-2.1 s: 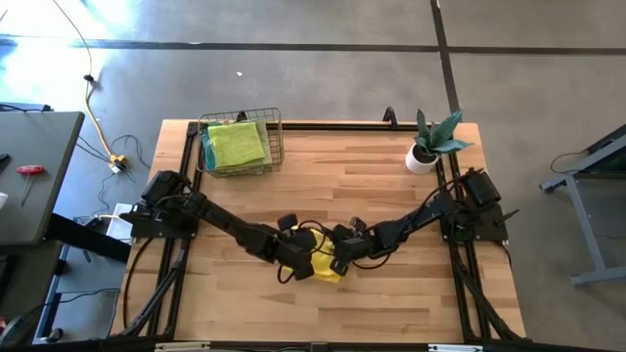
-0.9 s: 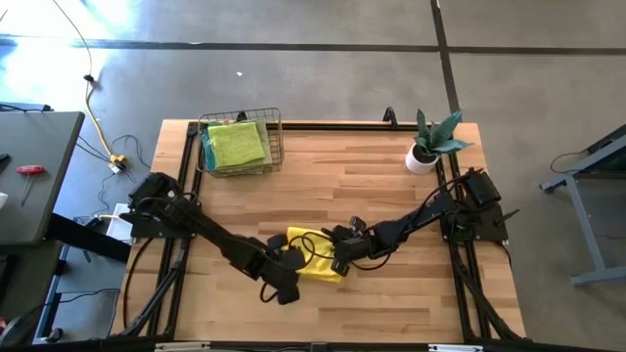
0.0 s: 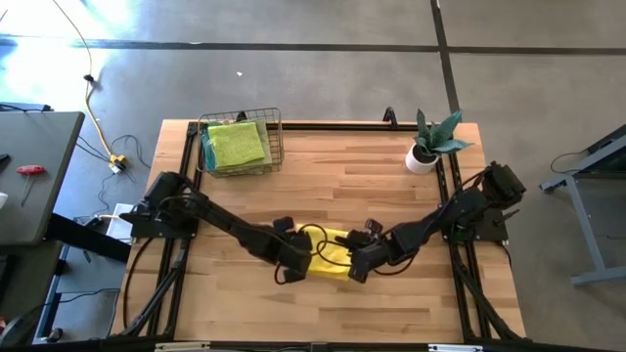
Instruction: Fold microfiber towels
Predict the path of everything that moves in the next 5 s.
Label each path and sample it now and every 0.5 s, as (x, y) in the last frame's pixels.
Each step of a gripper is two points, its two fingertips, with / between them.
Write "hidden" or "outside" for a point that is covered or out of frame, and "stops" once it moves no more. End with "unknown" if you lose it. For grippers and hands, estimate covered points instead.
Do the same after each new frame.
yellow microfiber towel: (324, 252) (324, 251) (324, 251) (324, 251) (324, 251) (324, 251) (319, 250) (312, 248) (308, 247) (310, 247) (315, 234)
robot's left gripper: (299, 244)/(300, 252) (281, 244)/(284, 251) (265, 229)/(269, 235) (282, 223)/(285, 225) (284, 232)/(288, 235) (286, 245)/(292, 246) (289, 250)/(298, 252) (284, 248)/(295, 247) (276, 241)/(288, 242) (287, 242)/(298, 243) (293, 240)/(297, 240)
robot's right gripper: (348, 254)/(351, 246) (370, 229)/(373, 221) (387, 211)/(391, 203) (398, 232)/(401, 225) (393, 237)/(395, 229) stops

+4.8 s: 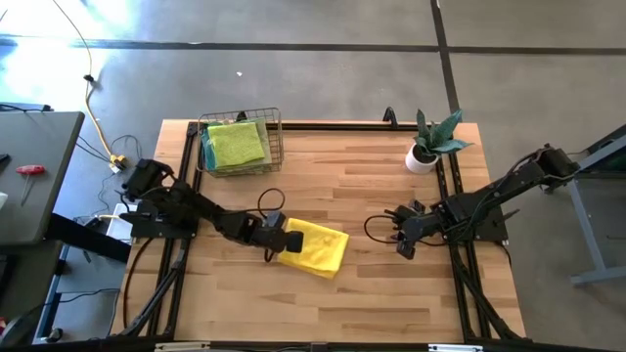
yellow microfiber towel: (313, 247) (317, 213) (321, 178) (317, 150) (278, 148) (240, 146) (237, 145) stops
robot's left gripper: (291, 241)/(300, 242) (302, 233)/(302, 233) (318, 203)/(318, 203) (317, 143)/(317, 143) (257, 130)/(258, 130) (226, 134)/(226, 134) (216, 139)/(216, 139) (211, 131)/(217, 133) (236, 128)/(242, 131) (234, 152)/(238, 156) (259, 184)/(260, 190)

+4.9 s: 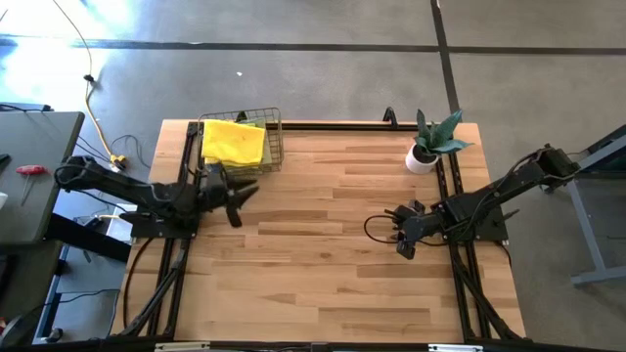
robot's left gripper: (257, 178)/(259, 184) (257, 185)/(258, 191) (257, 186)/(259, 191) (257, 185)/(259, 191) (246, 172)/(247, 177) (234, 155)/(236, 160) (217, 140)/(219, 143) (209, 134)/(212, 137) stops
robot's right gripper: (391, 237)/(393, 230) (391, 237)/(393, 230) (391, 237)/(393, 230) (391, 237)/(393, 230) (391, 237)/(393, 230) (393, 231)/(395, 224) (398, 227)/(398, 220) (403, 223)/(402, 217) (410, 218)/(408, 212) (408, 194)/(407, 186) (404, 201)/(405, 191)

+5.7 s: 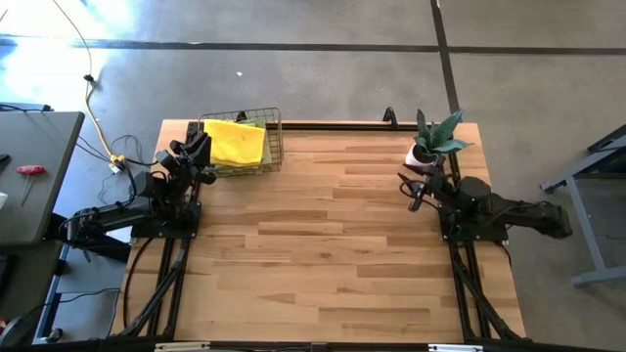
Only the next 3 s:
robot's right gripper: (397, 174)/(401, 166) (405, 159)/(411, 152) stops

